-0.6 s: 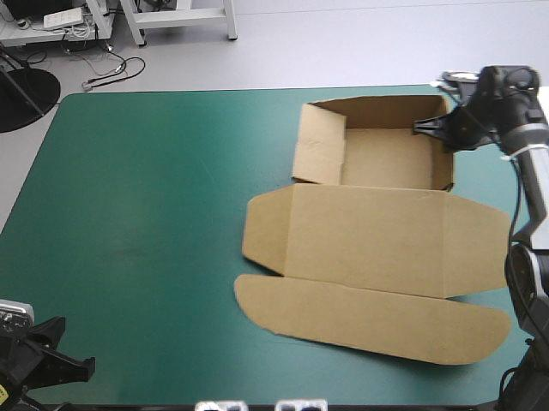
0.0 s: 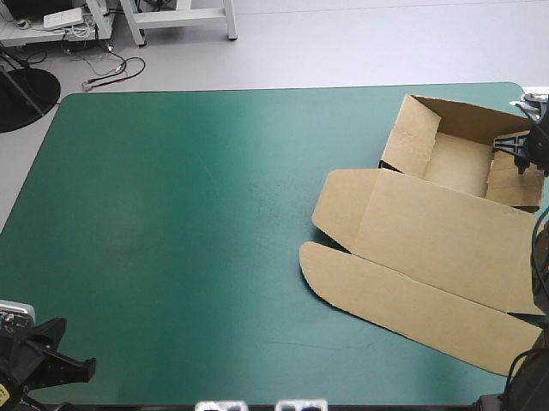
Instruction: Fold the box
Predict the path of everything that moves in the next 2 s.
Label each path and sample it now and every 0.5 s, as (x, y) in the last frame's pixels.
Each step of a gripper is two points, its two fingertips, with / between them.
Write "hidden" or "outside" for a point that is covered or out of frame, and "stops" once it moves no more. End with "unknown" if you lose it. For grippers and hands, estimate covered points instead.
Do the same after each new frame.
left gripper: (63, 320)/(93, 361) (60, 318)/(90, 360) (61, 318)/(92, 359) (69, 324)/(100, 364) (77, 330)/(107, 368)
right gripper: (521, 173)/(546, 175) (510, 135)/(547, 145) (509, 224)/(547, 231) (494, 263)/(540, 268) (479, 303)/(531, 306)

